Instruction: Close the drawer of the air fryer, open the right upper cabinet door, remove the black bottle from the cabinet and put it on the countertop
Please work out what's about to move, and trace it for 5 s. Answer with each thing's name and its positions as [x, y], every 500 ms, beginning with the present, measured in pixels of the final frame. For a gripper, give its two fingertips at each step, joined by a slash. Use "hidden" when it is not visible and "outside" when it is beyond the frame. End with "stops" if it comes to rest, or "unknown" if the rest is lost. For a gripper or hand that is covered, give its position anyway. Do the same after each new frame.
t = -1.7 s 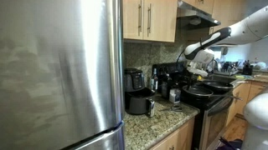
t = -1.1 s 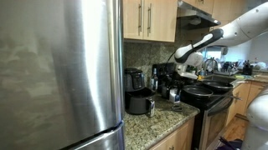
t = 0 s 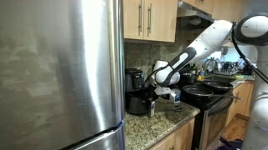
black air fryer drawer: [139, 101] [138, 101] [138, 101] [136, 100] [135, 100] [135, 100] [135, 100] [135, 100] [135, 100] [135, 100] [132, 98]
gripper: [152, 103]/[144, 104] [151, 102]/[143, 105] [151, 101]/[142, 105] [149, 97]/[140, 100] [145, 63]/[136, 64] [147, 71]/[138, 71] [159, 81]/[150, 79] [166, 88]/[157, 88] [165, 96]/[155, 96] [159, 101]/[150, 100] [155, 97]/[146, 96]

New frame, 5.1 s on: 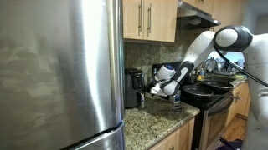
gripper: [152, 96]/[143, 94] [151, 94]/[142, 93] [160, 83]/[151, 85] [160, 70]/[151, 72] [157, 59]/[149, 62] [170, 34]/[160, 35] [172, 25]/[162, 24] [170, 16]/[160, 12] [163, 23]/[153, 21] [160, 24]/[152, 22] [157, 24]/[151, 22]

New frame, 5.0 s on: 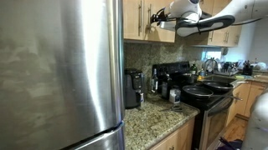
wooden cabinet door: [160, 19] [160, 19] [160, 19] [160, 19] [160, 19] [160, 19] [160, 19] [160, 19] [161, 19] [165, 19] [171, 19]
gripper: [157, 24]/[151, 22] [165, 14]/[155, 13] [169, 8]/[159, 7] [162, 18]/[152, 17] [160, 20]/[151, 19] [157, 20]/[148, 19] [156, 19]/[147, 18] [152, 18]/[149, 18] [151, 18]/[150, 17] [161, 16]/[159, 15] [177, 13]/[175, 13]

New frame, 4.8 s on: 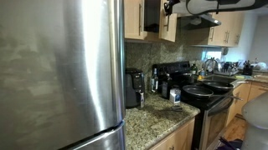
wooden cabinet door: [168, 19] [175, 19] [181, 19] [189, 19] [192, 19] stops
gripper: [169, 14]/[167, 14] [184, 13]/[182, 13] [192, 12]/[190, 12] [206, 11]/[204, 11] outside outside outside outside outside outside [179, 1]/outside

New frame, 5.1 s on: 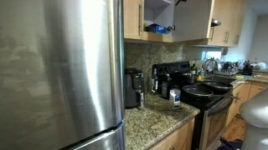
gripper: [176, 4]/outside [165, 11]/[157, 2] [159, 16]/[152, 6] [155, 20]/[150, 11] [154, 25]/[150, 18] [151, 26]/[149, 21] [149, 29]/[149, 26] [148, 30]/[149, 28] [148, 31]/[148, 30] [150, 31]/[150, 27] [149, 27]/[148, 21]

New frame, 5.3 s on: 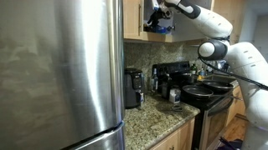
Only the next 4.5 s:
black bottle: [146, 29] [146, 29] [146, 29] [145, 28] [147, 24] [162, 9] [176, 10] [175, 18] [172, 24] [167, 38]
gripper: [149, 29]/[149, 24] [150, 32]/[147, 26] [147, 32]/[145, 27] [145, 32]/[144, 29] [150, 28]/[149, 24] [172, 8]/[171, 3] [188, 5]/[185, 2] [185, 13]/[179, 12] [183, 18]/[177, 17] [173, 31]/[167, 32]

